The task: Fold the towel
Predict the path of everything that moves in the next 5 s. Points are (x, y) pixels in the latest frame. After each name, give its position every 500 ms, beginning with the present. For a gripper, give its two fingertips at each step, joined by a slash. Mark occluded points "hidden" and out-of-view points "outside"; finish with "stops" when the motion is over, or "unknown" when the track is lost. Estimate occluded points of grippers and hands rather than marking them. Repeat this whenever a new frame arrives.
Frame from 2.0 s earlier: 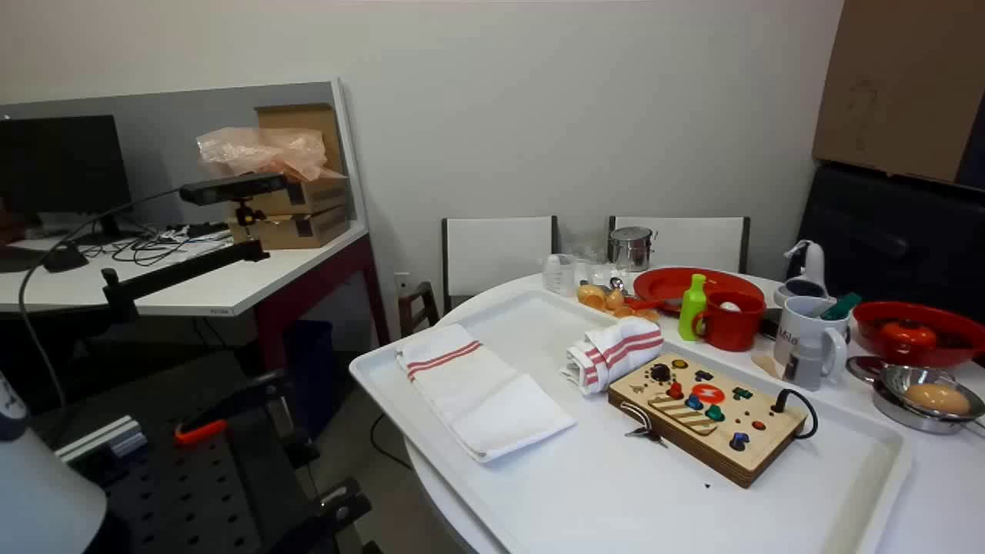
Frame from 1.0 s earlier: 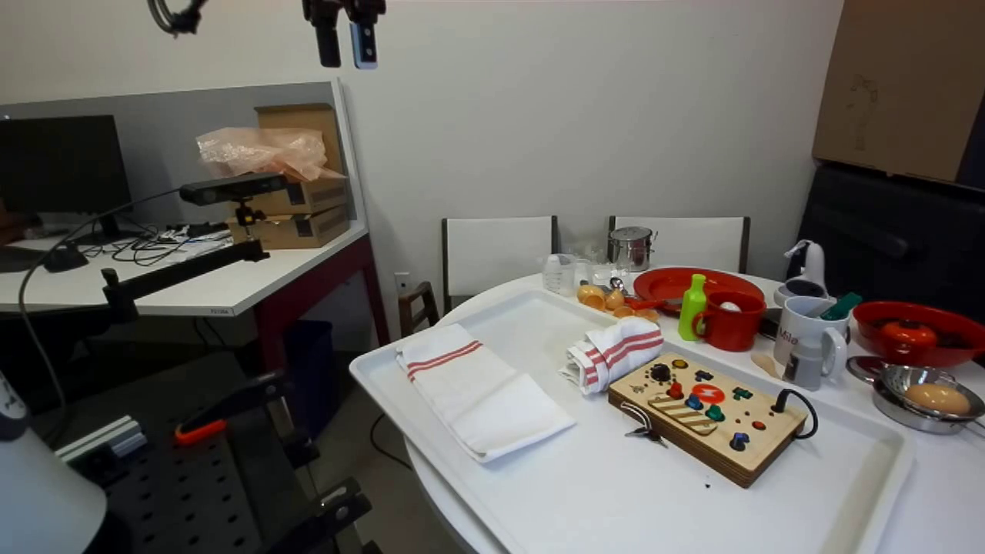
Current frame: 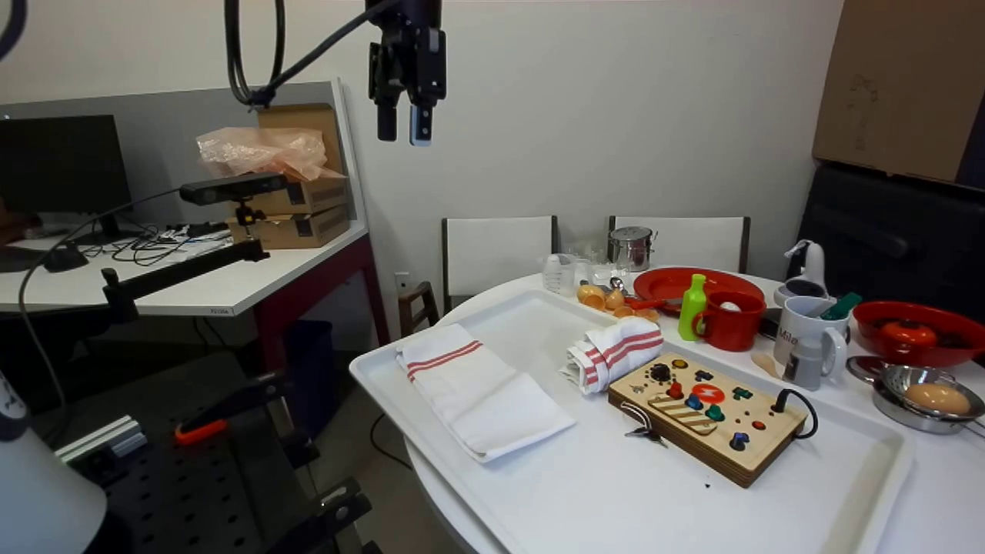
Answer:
gripper: (423, 148)/(392, 144) (455, 166)/(417, 168) (481, 245)/(445, 238) (496, 320)/(463, 296) (532, 369)/(484, 346) (539, 374)/(490, 352) (541, 405)/(488, 380) (539, 438)/(488, 406) (542, 450)/(494, 413) (546, 446)/(499, 412) (546, 447)/(511, 422)

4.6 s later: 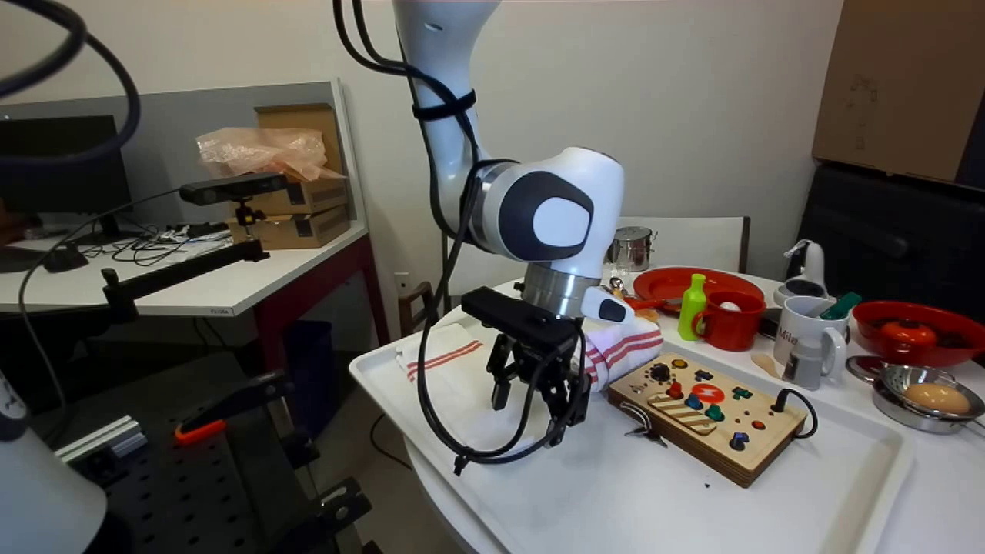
white towel with red stripes: (480, 394) (478, 391) (475, 389) (472, 386) (459, 376) (447, 367) (441, 355) stops
gripper: (549, 445)/(501, 411) (542, 449)/(512, 427) (526, 440)/(522, 437) (525, 411)/(520, 408) (484, 359)/(479, 358) (436, 343)/(432, 341) (429, 322)/(426, 319) (428, 316)/(425, 314) (426, 314)/(423, 313) (422, 316)/(419, 315) (433, 327)/(420, 320)

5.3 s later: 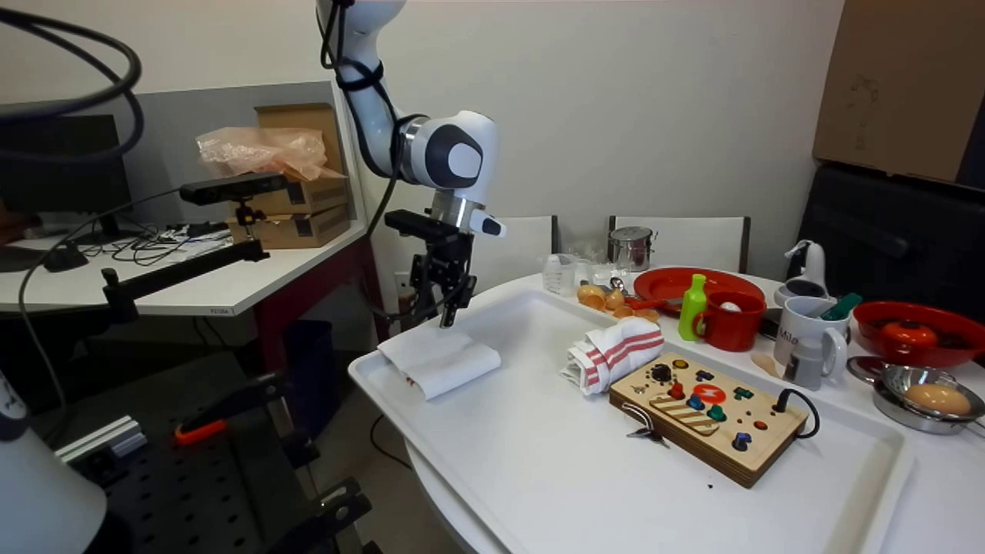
white towel with red stripes: (439, 359) (439, 359) (439, 359) (439, 359) (439, 359) (439, 359) (439, 359) (438, 358) (436, 357) (438, 356) (466, 348)
gripper: (445, 327)/(421, 315) (468, 319)/(436, 302) (495, 329)/(465, 307) (492, 360)/(470, 334) (477, 366)/(456, 335) (468, 382)/(448, 350) (461, 387)/(443, 358) (457, 385)/(439, 356) (450, 391)/(437, 370) (447, 384)/(445, 381) (471, 388)/(469, 385)

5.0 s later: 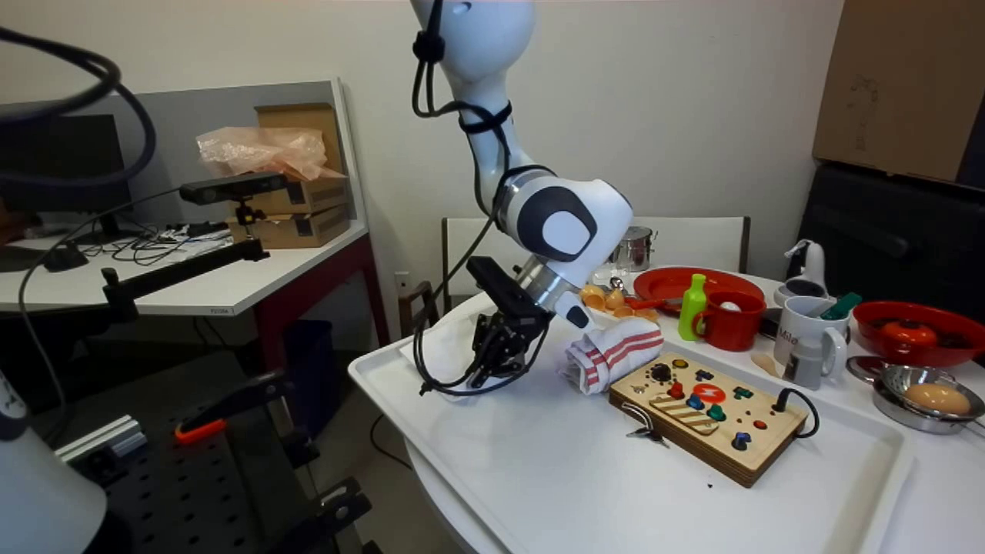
white towel with red stripes: (466, 348) (505, 358) (501, 352) (494, 346) (487, 339) (483, 331) (478, 328) (473, 325) (469, 321) stops
gripper: (471, 388)/(469, 385) (507, 402)/(505, 399) (525, 377)/(522, 374) (495, 357)/(491, 354) (489, 346)/(486, 344) (482, 334)/(479, 332) (471, 331)/(467, 329) (459, 325)/(456, 324) (452, 314)/(449, 313) (446, 319)/(443, 318) (440, 324)/(436, 323)

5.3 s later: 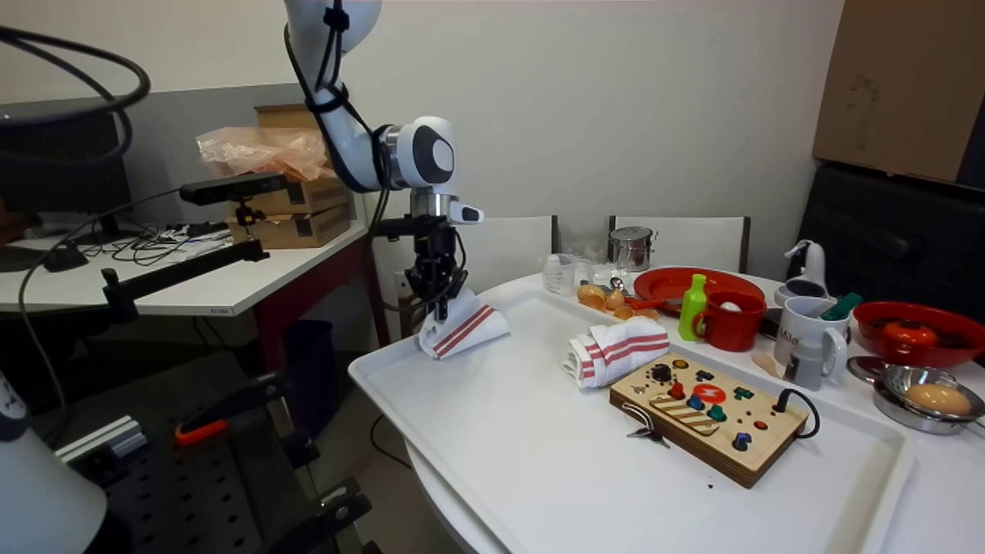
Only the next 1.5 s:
gripper: (442, 322)/(434, 321) (457, 318)/(428, 316) (464, 315)/(427, 312) (469, 293)/(429, 281)

